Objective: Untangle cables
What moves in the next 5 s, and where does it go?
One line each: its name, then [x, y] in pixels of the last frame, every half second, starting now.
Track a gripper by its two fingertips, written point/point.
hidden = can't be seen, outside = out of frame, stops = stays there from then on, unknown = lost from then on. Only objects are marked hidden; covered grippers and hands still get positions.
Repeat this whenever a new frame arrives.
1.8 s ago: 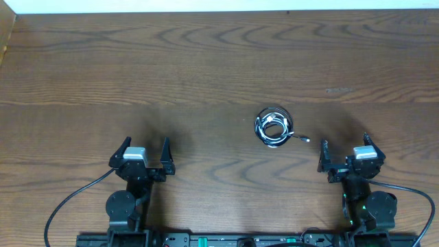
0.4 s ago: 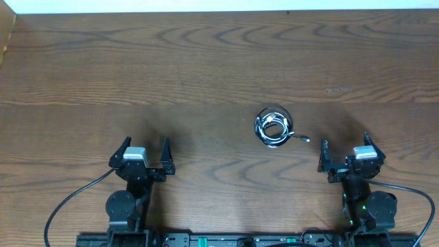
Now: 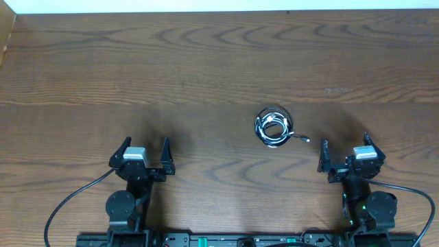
black cable: [276, 127] [276, 127] [276, 127] [276, 127] [276, 127] [273, 129] [266, 133] [259, 137] [253, 142] stops
white cable: [273, 128] [273, 128] [273, 128] [273, 128] [273, 128] [270, 130] [263, 134] [256, 139] [250, 145] [253, 149] [255, 143]
robot's left gripper: [131, 138]/[167, 140] [131, 138]/[166, 139] [134, 146]/[168, 145] [144, 128]/[176, 126] [153, 141]/[185, 138] [176, 103]/[206, 99] [217, 126]/[245, 127] [223, 134]/[245, 135] [234, 150]/[248, 152] [232, 154]/[234, 154] [210, 139]/[224, 138]
robot's right gripper: [323, 140]/[362, 136] [323, 140]/[362, 136] [320, 142]/[357, 139] [313, 137]/[347, 135] [303, 129]/[335, 126] [298, 110]/[323, 108] [278, 124]/[290, 122] [268, 134]/[268, 134] [259, 138]/[259, 138] [272, 143]/[272, 143] [290, 134]/[290, 134]

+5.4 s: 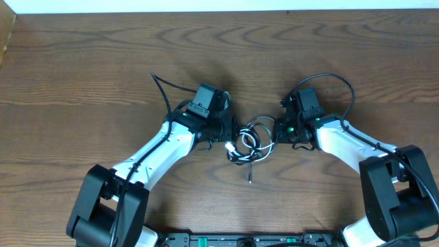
black cable: [248, 144] [244, 149] [247, 150] [248, 147] [243, 130] [252, 129] [259, 143] [266, 156] [260, 165] [248, 167] [242, 170]
white cable: [250, 144] [246, 148] [248, 149] [249, 147] [244, 130] [253, 130] [256, 143] [260, 157] [252, 165] [241, 168] [236, 170]
robot's left gripper: [225, 129]/[239, 130] [221, 135]/[235, 137] [229, 142]/[244, 146] [234, 146]/[235, 146] [197, 115]/[198, 115] [194, 129]/[195, 129] [241, 136]/[242, 136] [267, 135]/[268, 135] [242, 141]/[243, 141] [220, 139]/[221, 140] [223, 143]/[233, 144]
robot's right gripper: [273, 134]/[273, 134] [269, 138]/[269, 138] [268, 139]/[268, 139] [275, 142]/[275, 142] [300, 138]/[300, 138] [325, 112]/[325, 112] [297, 123]/[308, 124] [273, 137]/[280, 137] [276, 147]/[279, 147] [258, 152]/[272, 150] [252, 160]/[257, 159]

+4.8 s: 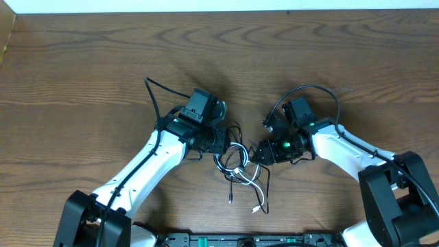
black cable: [242, 168] [242, 172] [248, 173] [245, 173] [243, 173] [246, 167] [252, 152] [262, 137] [272, 139] stops
white cable: [237, 169] [235, 173] [241, 172] [238, 172] [237, 171] [241, 167] [251, 155] [261, 137] [269, 135] stops
robot's left gripper: [218, 141]/[230, 143] [229, 144]/[230, 144] [223, 144]/[224, 144] [220, 143]/[221, 144] [220, 143]/[221, 143] [221, 142]/[222, 143] [217, 141]/[218, 141] [182, 122]/[183, 122] [176, 124]/[194, 120] [210, 121]/[232, 123] [255, 125]/[271, 129]
robot's right gripper: [254, 159]/[267, 157] [256, 166]/[256, 166] [299, 154]/[299, 154] [261, 164]/[265, 162] [256, 153]/[263, 151] [251, 165]/[256, 164] [283, 153]/[283, 153] [351, 118]/[351, 118] [352, 124]/[352, 124] [328, 127]/[328, 127] [318, 131]/[318, 131]

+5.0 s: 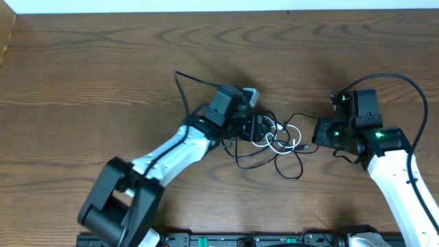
black cable: [272, 143] [272, 143] [272, 143] [272, 144] [280, 146] [290, 145] [288, 145] [285, 145] stops
white cable: [272, 135] [276, 137] [276, 137] [270, 139] [251, 136] [235, 129] [232, 134] [245, 140] [248, 142] [248, 141] [244, 141]
robot's left gripper: [255, 125]/[271, 129] [266, 142]/[278, 145] [262, 139]/[271, 140] [269, 143]/[270, 144] [218, 121]/[219, 121] [153, 99]/[154, 99] [119, 104]/[123, 101] [195, 117]/[214, 111] [255, 132]/[276, 140] [264, 130]/[286, 144] [269, 141]/[288, 154]
robot's right gripper: [318, 131]/[318, 131] [318, 131]/[318, 131] [318, 132]/[318, 132] [319, 133]/[319, 133] [366, 139]/[366, 139] [382, 148]/[382, 148] [376, 147]/[376, 147] [347, 135]/[363, 144] [338, 134]/[354, 142] stops

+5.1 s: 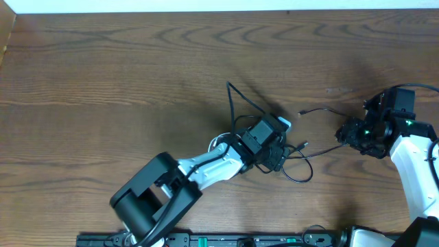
black cable: [284, 145] [284, 145] [279, 141] [273, 136] [268, 133] [263, 131] [254, 130] [246, 130] stops
white cable: [244, 141] [245, 143] [241, 138] [238, 134] [238, 131] [243, 131] [242, 131] [236, 134] [235, 138] [236, 140] [233, 142]
robot's left gripper: [270, 144]/[288, 157] [277, 151]/[279, 152] [271, 114]/[273, 115] [258, 100]/[259, 101] [258, 102]/[259, 102] [254, 118]/[255, 118] [254, 108]/[255, 109] [256, 109]/[257, 109] [258, 102]/[259, 103] [233, 118]/[234, 118] [197, 115]/[198, 115]
robot's right gripper: [337, 134]/[354, 141] [337, 134]/[354, 142] [323, 122]/[348, 135] [319, 121]/[343, 134] [319, 123]/[341, 135] [292, 128]/[316, 131] [260, 136]/[279, 132] [241, 142]/[261, 133] [246, 147]/[260, 142] [283, 142]/[283, 142] [269, 133]/[279, 134]

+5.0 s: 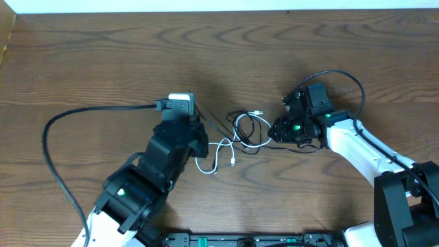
black cable: [246, 132] [244, 134] [241, 135] [257, 137] [257, 138] [255, 140] [254, 140] [252, 138] [256, 131] [258, 136] [258, 135]
white cable: [233, 142] [230, 141] [228, 142] [241, 143] [240, 143] [241, 143] [240, 143] [237, 140] [236, 129] [249, 136] [253, 139]
robot's left gripper: [197, 115]/[198, 115] [205, 119]/[206, 119] [205, 126]/[206, 126] [207, 130]/[209, 130] [209, 132]/[215, 133] [210, 132]/[218, 133] [210, 132]/[218, 133] [209, 134]/[217, 135] [224, 126]/[232, 127] [234, 112]/[242, 114] [234, 120]/[242, 121]
robot's right gripper: [269, 133]/[279, 134] [254, 144]/[264, 145] [256, 147]/[256, 147] [306, 113]/[306, 113] [328, 110]/[334, 112] [274, 126]/[286, 126] [248, 139]/[257, 138] [242, 131]/[242, 131] [250, 105]/[250, 105] [254, 104]/[254, 104] [254, 105]/[254, 105]

